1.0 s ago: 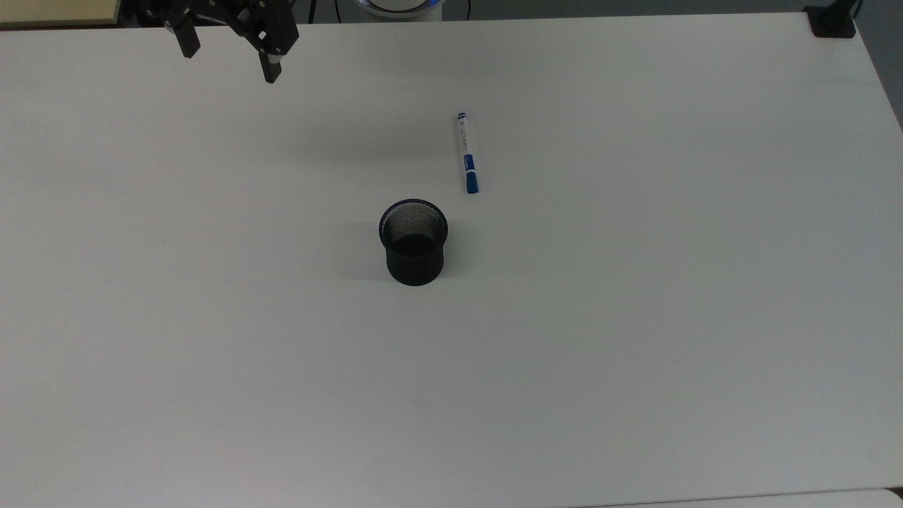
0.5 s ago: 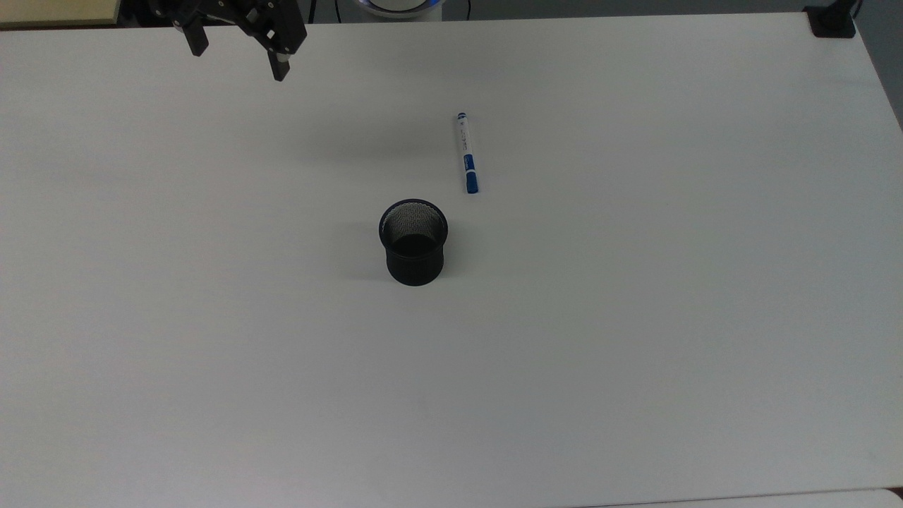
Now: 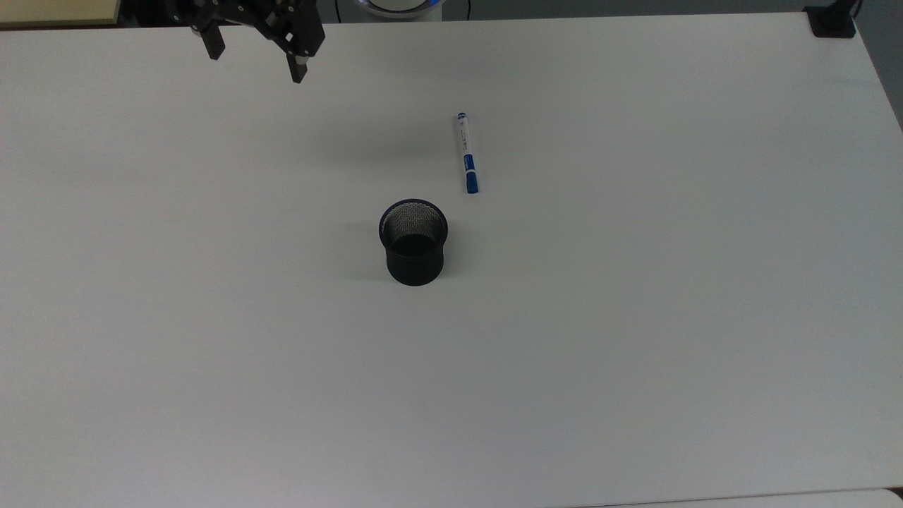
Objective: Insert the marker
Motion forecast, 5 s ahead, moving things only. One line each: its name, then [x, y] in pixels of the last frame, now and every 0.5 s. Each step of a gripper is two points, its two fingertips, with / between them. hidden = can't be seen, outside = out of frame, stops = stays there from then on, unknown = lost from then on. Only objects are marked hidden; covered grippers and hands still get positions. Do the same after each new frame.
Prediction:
blue and white marker: [467, 152] [467, 152] [467, 152] [467, 152] [467, 152] [467, 152] [467, 152] [468, 152] [467, 148] [456, 131] [433, 134]
gripper: [228, 61]/[300, 80] [257, 71]/[330, 87] [339, 105]/[409, 112] [366, 92]/[432, 85] [405, 135]/[466, 124] [442, 176]/[487, 170] [455, 181]/[496, 179] [465, 183]/[491, 182] [470, 183]/[484, 183] [454, 153]/[469, 152] [431, 155]/[447, 155]

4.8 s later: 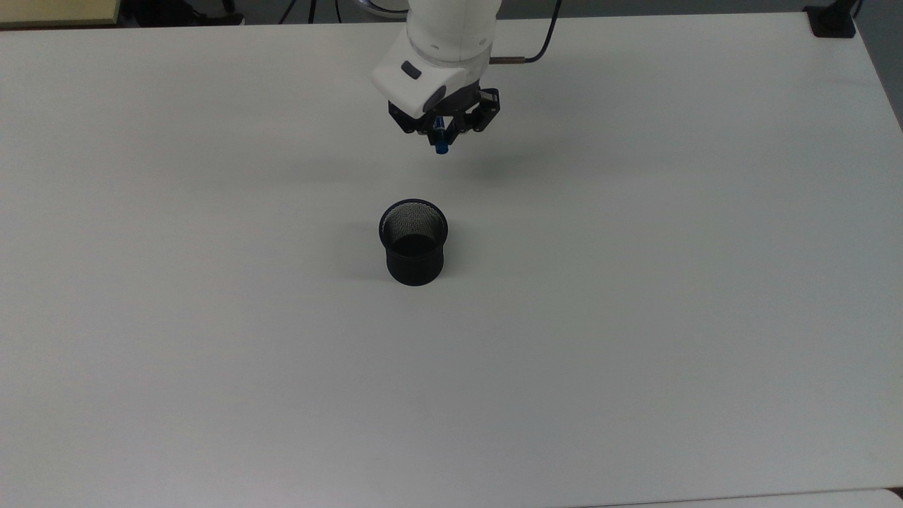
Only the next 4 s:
blue and white marker: [442, 117] [418, 163] [403, 213] [400, 247] [408, 247] stops
gripper: [435, 143]/[451, 142] [421, 184]/[439, 185] [384, 242]/[402, 245] [384, 268]/[402, 271] [398, 270]/[415, 272] [384, 260]/[432, 268] [381, 192]/[433, 198] [328, 77]/[401, 75] [272, 41]/[347, 43]

